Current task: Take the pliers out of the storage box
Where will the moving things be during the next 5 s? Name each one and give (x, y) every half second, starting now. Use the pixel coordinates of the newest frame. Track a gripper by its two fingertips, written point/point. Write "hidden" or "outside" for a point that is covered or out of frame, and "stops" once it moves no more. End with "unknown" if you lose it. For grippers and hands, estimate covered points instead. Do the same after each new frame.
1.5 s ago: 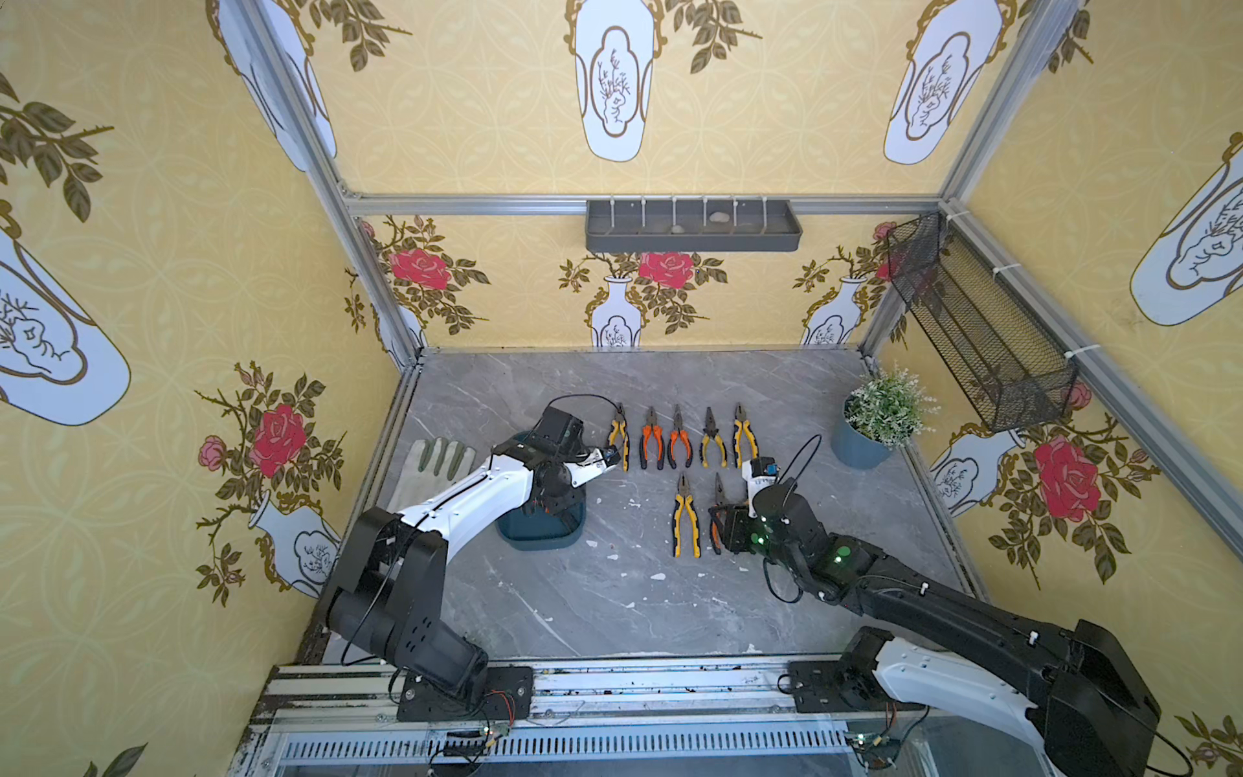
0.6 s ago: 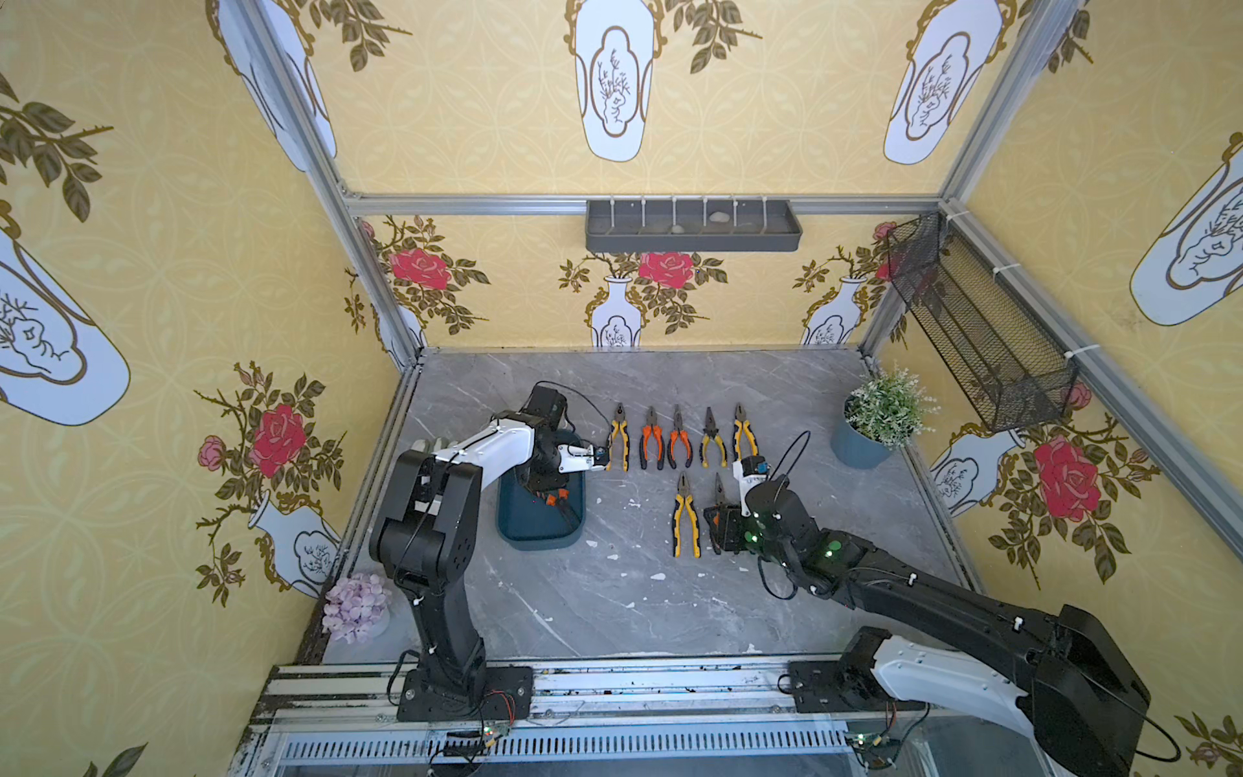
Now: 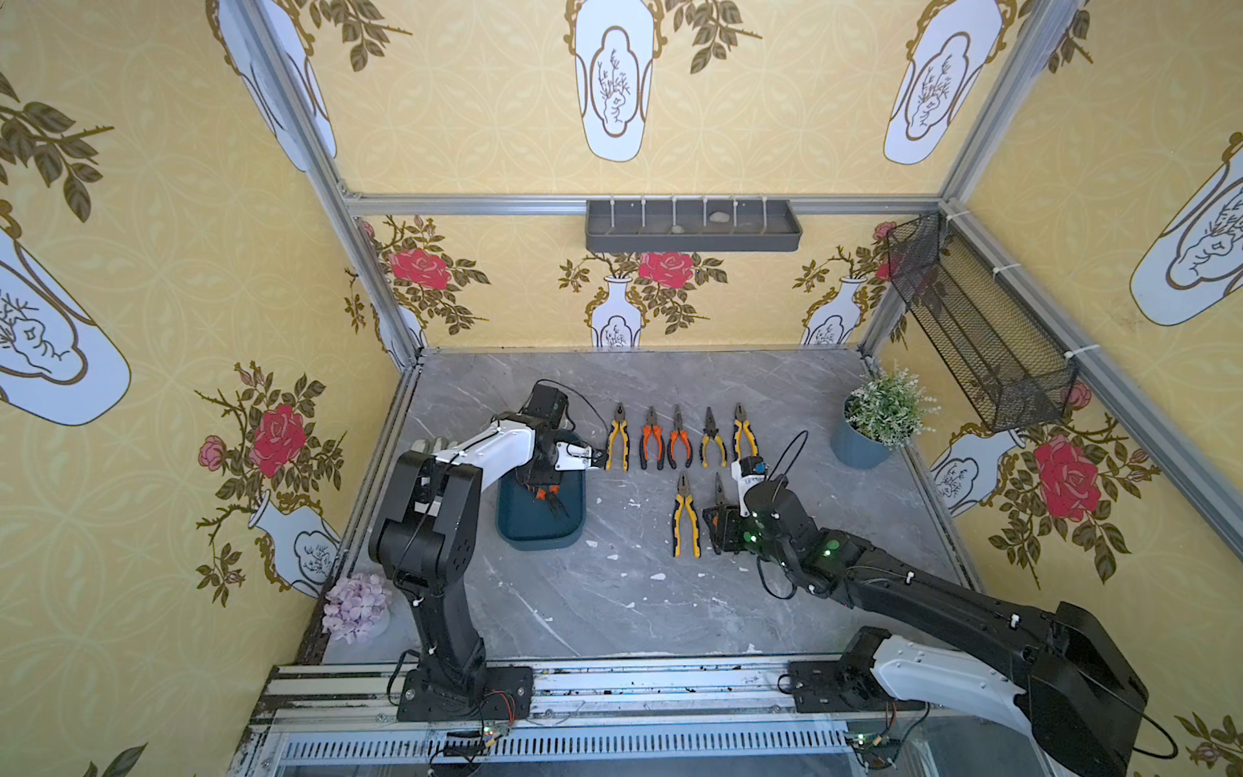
black and orange long-nose pliers: (548, 488) (547, 486) (546, 485) (546, 484) (546, 484) (544, 481) (542, 480) (539, 500) (533, 513) stops
robot's left gripper: (554, 459)/(553, 478) (552, 455)/(550, 476) (551, 459)/(549, 477) (548, 456)/(546, 474) (543, 451)/(542, 470) (545, 461)/(545, 478) (551, 474)/(550, 482) (544, 500)/(545, 504) (550, 466)/(557, 471) (567, 510)/(568, 510) (510, 525)/(526, 510)

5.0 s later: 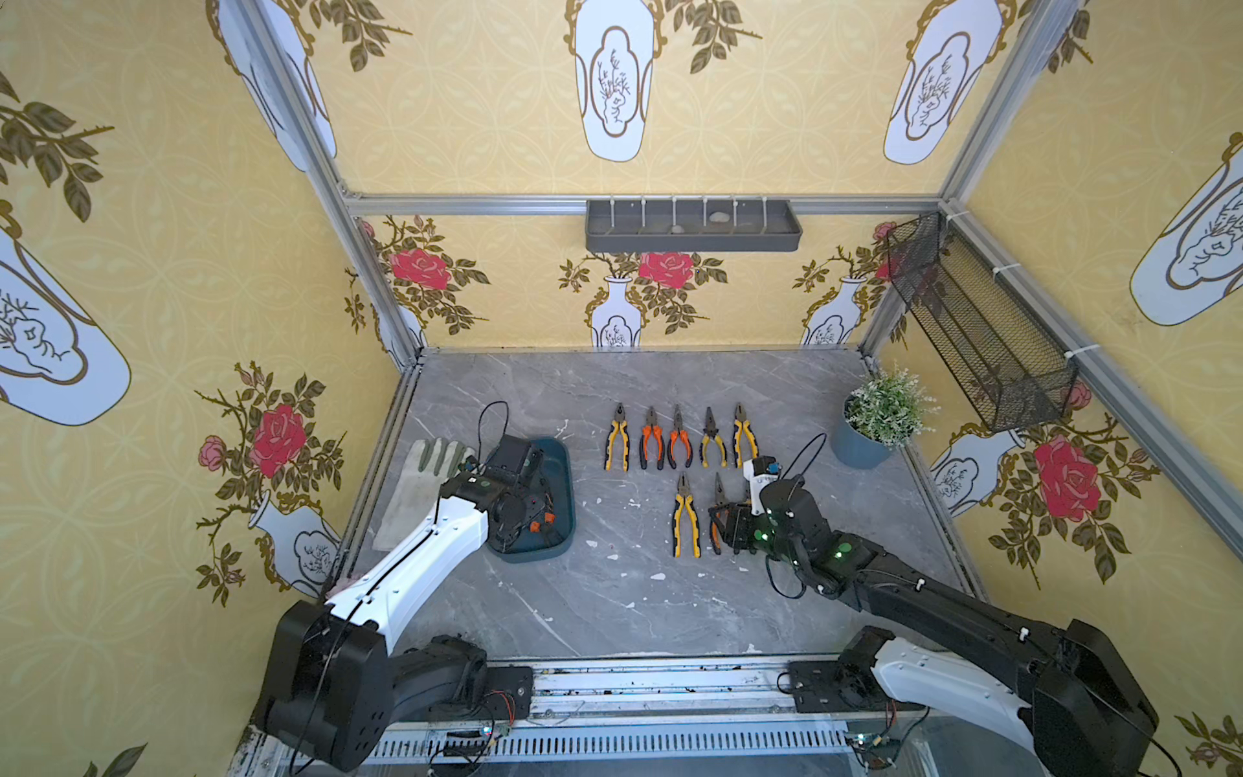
black and orange long-nose pliers: (534, 511) (534, 512) (534, 514) (534, 512) (532, 499) (537, 494) (554, 502) (551, 520) (548, 528) stops
robot's left gripper: (510, 525)/(526, 510) (509, 521)/(517, 509) (509, 533)/(521, 516) (508, 520)/(509, 519) (496, 495)/(499, 491) (535, 484)/(539, 481) (560, 486)/(563, 483) (539, 517)/(540, 512) (534, 527)/(535, 522) stops
robot's right gripper: (713, 511)/(728, 511) (714, 514)/(730, 514) (715, 513)/(730, 513) (719, 512)/(734, 512) (719, 512)/(734, 513) (660, 500)/(674, 498) (564, 525)/(573, 517) (562, 523)/(583, 510) (548, 520)/(565, 509) (547, 534)/(561, 525) (549, 531)/(552, 529)

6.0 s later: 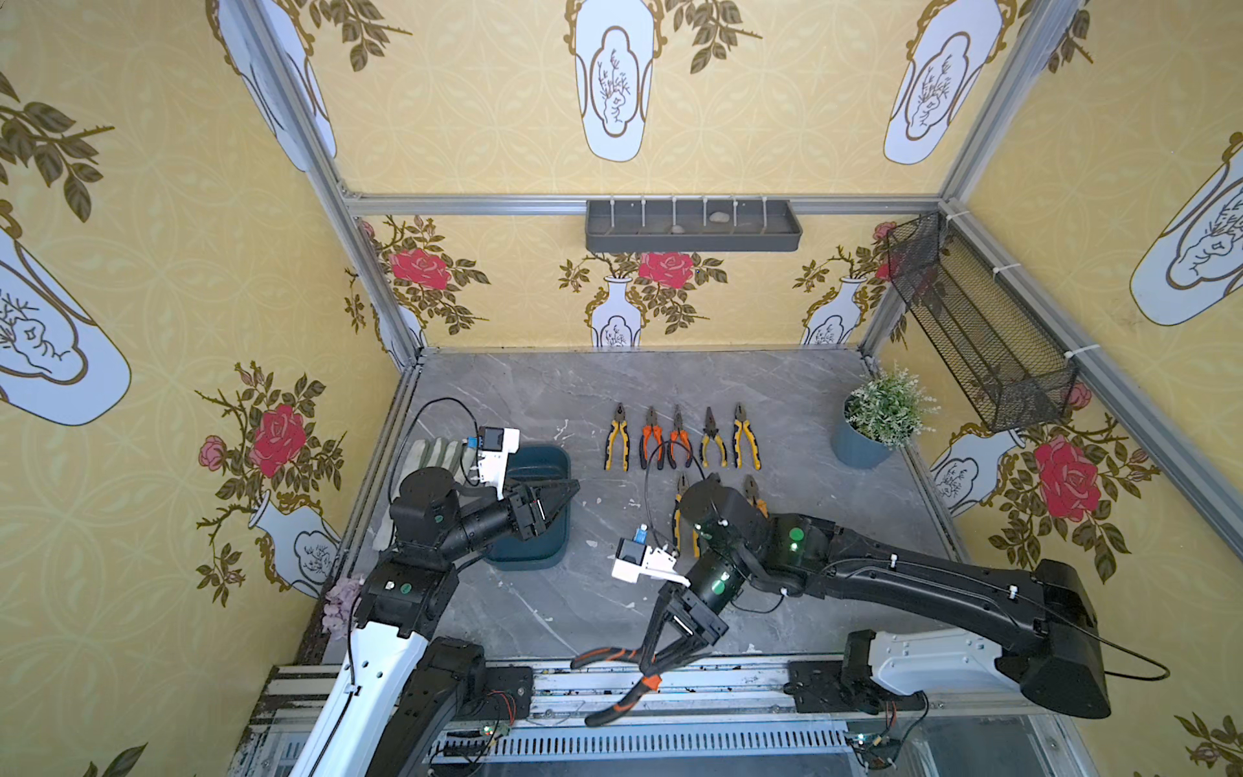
black and orange long-nose pliers: (631, 676) (678, 711) (689, 668) (691, 645) (690, 638) (688, 636) (668, 611) (608, 524) (587, 507) stops
robot's left gripper: (564, 480)/(579, 485) (650, 555)/(646, 577) (663, 603)/(653, 626) (659, 630)/(652, 651) (663, 627)/(661, 643) (664, 623)/(664, 629) (641, 599)/(644, 607) (583, 535)/(590, 537) (565, 521)/(572, 521) stops
robot's right gripper: (666, 679)/(662, 676) (733, 720)/(725, 716) (729, 677)/(725, 673) (724, 661)/(720, 656) (721, 642)/(717, 638) (722, 648)/(719, 645) (709, 567)/(711, 552) (708, 508)/(739, 503) (604, 466)/(635, 476) (581, 459)/(609, 470) (585, 449)/(611, 461)

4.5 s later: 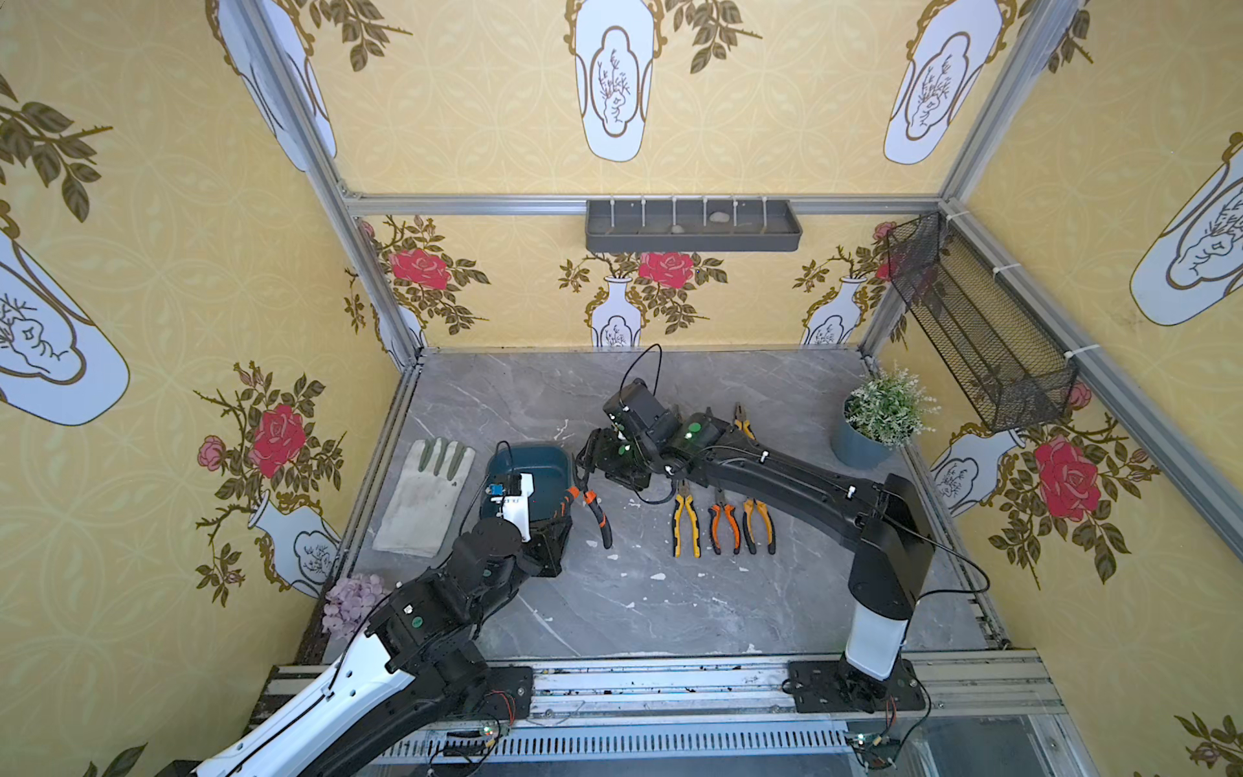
black and orange long-nose pliers: (583, 501) (589, 508) (590, 507) (586, 507) (581, 508) (590, 496) (620, 488) (630, 499) (641, 511) (646, 513) (651, 515)
robot's left gripper: (563, 521)/(571, 521) (569, 523)/(576, 523) (568, 523)/(575, 523) (564, 523)/(572, 524) (563, 525)/(571, 525) (553, 518)/(586, 520) (549, 525)/(593, 519) stops
robot's right gripper: (581, 459)/(608, 470) (585, 449)/(611, 461) (579, 471)/(595, 477) (576, 478)/(592, 484) (579, 482)/(585, 485) (588, 464)/(594, 466) (616, 459)/(623, 459) (613, 487)/(619, 487) (632, 487)/(639, 487) (635, 488)/(642, 488) (641, 491)/(647, 492)

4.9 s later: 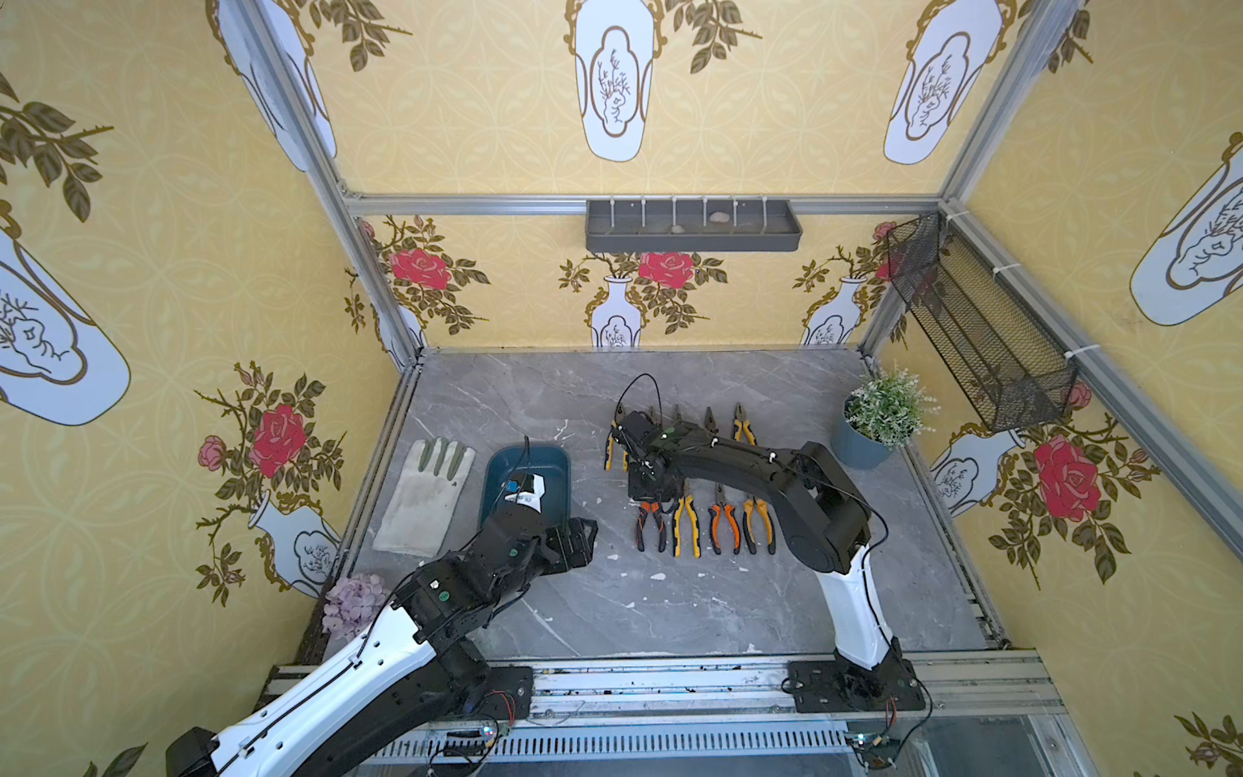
teal storage box: (524, 507) (524, 507) (524, 507) (524, 507) (524, 507) (524, 507) (524, 507) (529, 506) (539, 502) (552, 495) (555, 493)
robot's left gripper: (550, 534)/(596, 526) (549, 534)/(595, 526) (548, 535)/(594, 527) (548, 536)/(594, 528) (548, 535)/(594, 527) (486, 520)/(528, 493) (463, 517)/(503, 491) (485, 506)/(498, 499) (501, 505)/(511, 500) (510, 489)/(520, 485) (512, 483)/(522, 479)
robot's right gripper: (640, 491)/(646, 491) (639, 491)/(650, 491) (641, 491)/(649, 491) (640, 491)/(650, 491) (633, 488)/(654, 488) (636, 477)/(659, 475) (671, 503)/(695, 502) (690, 514)/(713, 515) stops

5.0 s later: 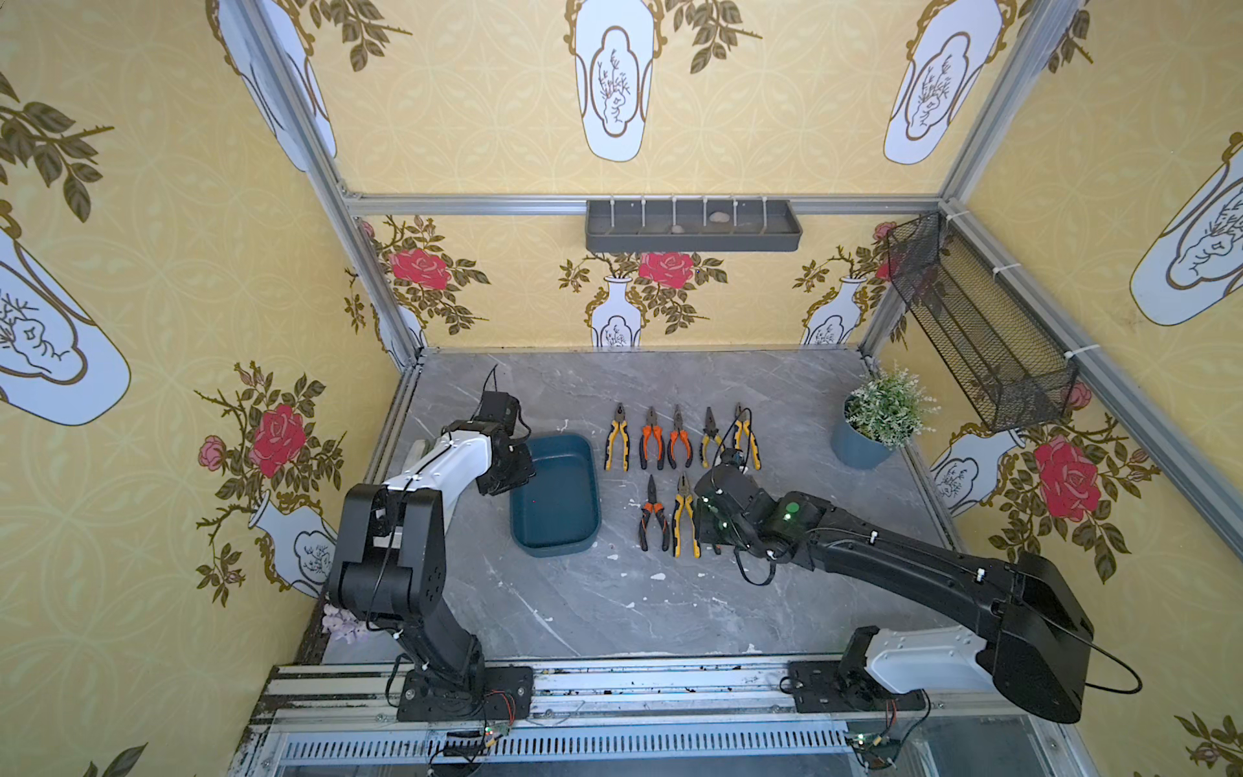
robot's left gripper: (512, 483)/(522, 479) (517, 479)/(527, 476) (498, 470)/(521, 461) (443, 441)/(496, 416) (446, 461)/(501, 453) (431, 487)/(484, 476) (441, 474)/(492, 466) (447, 473)/(497, 467) (445, 457)/(494, 453) stops
robot's right gripper: (695, 516)/(719, 518) (695, 517)/(718, 518) (698, 507)/(722, 509) (756, 441)/(808, 449) (779, 468)/(835, 458) (791, 480)/(841, 476) (817, 470)/(866, 477) stops

